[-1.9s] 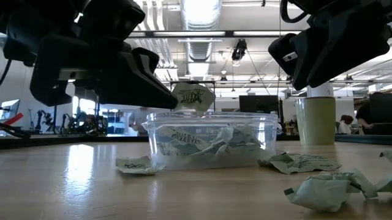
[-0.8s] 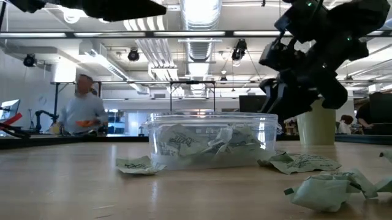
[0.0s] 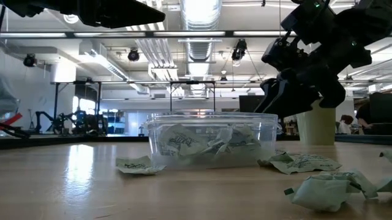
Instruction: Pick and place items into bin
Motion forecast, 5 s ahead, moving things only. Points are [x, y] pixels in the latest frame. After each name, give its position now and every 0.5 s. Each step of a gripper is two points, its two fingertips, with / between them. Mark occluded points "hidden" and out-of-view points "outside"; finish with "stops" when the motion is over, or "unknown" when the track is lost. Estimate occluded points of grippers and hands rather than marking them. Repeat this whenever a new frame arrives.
pale green paper wrapper: hidden hidden hidden hidden hidden hidden hidden hidden [235, 90] [236, 114] [238, 117]
robot's right gripper: [257, 122]/[251, 121] [259, 129]/[253, 127] [254, 152]/[249, 148] [263, 151]/[258, 147] [263, 151]/[261, 150] [261, 137]/[261, 137] [253, 98]/[253, 98] [245, 86]/[245, 86] [241, 95]/[241, 95] [243, 98]/[237, 98] [259, 78]/[243, 81]

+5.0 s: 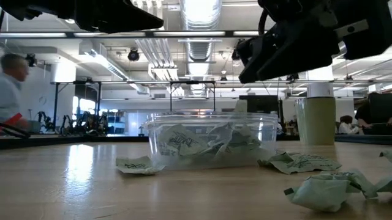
pale green paper wrapper: [238, 117] [238, 117] [238, 117] [238, 117] [238, 117] [238, 117] [238, 117] [238, 117] [238, 117] [238, 130] [238, 130]
pale green paper wrapper: hidden hidden hidden hidden hidden hidden [196, 73] [176, 64] [188, 98] [197, 134] [197, 134]
robot's left gripper: [163, 23]/[162, 24] [171, 75]/[171, 76] [193, 117]/[193, 119] [194, 138]/[195, 141] [190, 146]/[190, 148] [194, 130]/[194, 130] [198, 83]/[198, 83] [171, 53]/[171, 53] [189, 97]/[189, 97] [200, 107]/[192, 107] [202, 83]/[191, 80]
robot's right gripper: [259, 78]/[243, 81] [272, 87]/[261, 89] [278, 95]/[269, 97] [282, 99]/[272, 100] [282, 100]/[274, 101] [288, 108]/[281, 109] [285, 130]/[280, 129] [282, 136]/[272, 134] [284, 136]/[270, 134] [284, 138]/[271, 136] [279, 161]/[265, 156]

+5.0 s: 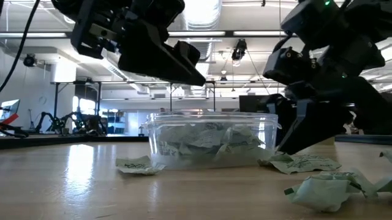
pale green paper wrapper: [271, 153] [271, 153] [272, 152] [277, 115] [266, 67] [251, 89] [244, 111] [244, 119] [244, 127] [244, 130] [244, 130]
robot's left gripper: [202, 83]/[191, 80] [201, 85]/[189, 82] [201, 85]/[189, 82] [201, 85]/[189, 82] [204, 93]/[201, 96] [192, 93]/[193, 98] [192, 93]/[193, 98] [184, 98]/[185, 104] [137, 99]/[132, 99] [127, 110]/[119, 107] [129, 140]/[120, 140]
robot's right gripper: [279, 161]/[265, 156] [281, 156]/[274, 153] [277, 153]/[277, 153] [279, 110]/[279, 110] [272, 56]/[272, 56] [259, 78]/[259, 78] [246, 100]/[246, 100] [257, 90]/[243, 90] [289, 82]/[276, 84] [293, 86]/[281, 89] [293, 87]/[283, 90]

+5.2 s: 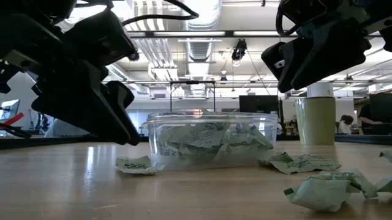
pale green paper wrapper: [140, 166] [130, 164] [121, 163] [124, 147] [147, 110] [170, 72] [181, 103] [185, 124] [184, 127] stops
robot's left gripper: [135, 143]/[126, 143] [136, 165]/[127, 167] [126, 172]/[126, 173] [89, 161]/[89, 161] [139, 97]/[139, 97] [164, 59]/[164, 59] [179, 86]/[179, 86] [187, 101]/[187, 101] [188, 94]/[183, 96] [180, 39]/[184, 42] [174, 54]/[176, 57]
robot's right gripper: [293, 88]/[283, 90] [294, 88]/[283, 91] [293, 89]/[284, 91] [293, 90]/[286, 92] [293, 90]/[285, 92] [293, 90]/[285, 92] [293, 90]/[285, 92] [299, 98]/[291, 99] [289, 113]/[284, 112] [277, 123]/[274, 121] [271, 132]/[264, 128]

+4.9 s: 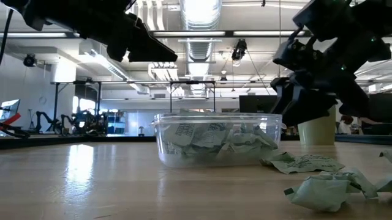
pale green paper wrapper: hidden hidden hidden hidden hidden [273, 75] [263, 80] [247, 104] [239, 121] [241, 127] [241, 127]
robot's left gripper: [173, 54]/[176, 58] [174, 52]/[177, 55] [174, 53]/[176, 56] [174, 53]/[176, 56] [174, 54]/[176, 57] [174, 53]/[176, 57] [174, 53]/[176, 57] [174, 54]/[176, 57] [172, 57]/[175, 60] [189, 93]/[190, 98] [191, 112]/[186, 114]
robot's right gripper: [272, 130]/[266, 126] [263, 144]/[256, 138] [259, 153]/[253, 149] [260, 153]/[258, 152] [273, 140]/[273, 140] [275, 97]/[275, 97] [257, 84]/[257, 84] [241, 113]/[241, 113] [246, 105]/[236, 104] [268, 85]/[257, 85] [276, 78]/[267, 79]

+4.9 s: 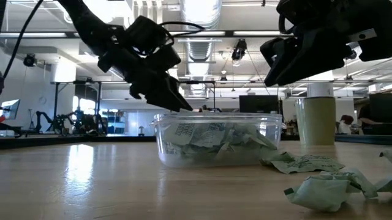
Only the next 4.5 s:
robot's left gripper: [191, 111]/[188, 112] [200, 113]/[195, 115] [215, 137]/[211, 138] [211, 142]/[209, 143] [207, 147]/[207, 147] [208, 146]/[206, 147] [213, 149]/[210, 150] [217, 145]/[214, 146] [221, 139]/[218, 139] [223, 138]/[220, 138]
robot's right gripper: [277, 83]/[268, 84] [275, 74]/[268, 75] [282, 81]/[274, 82] [281, 81]/[274, 82] [282, 81]/[275, 82] [287, 84]/[280, 85] stops

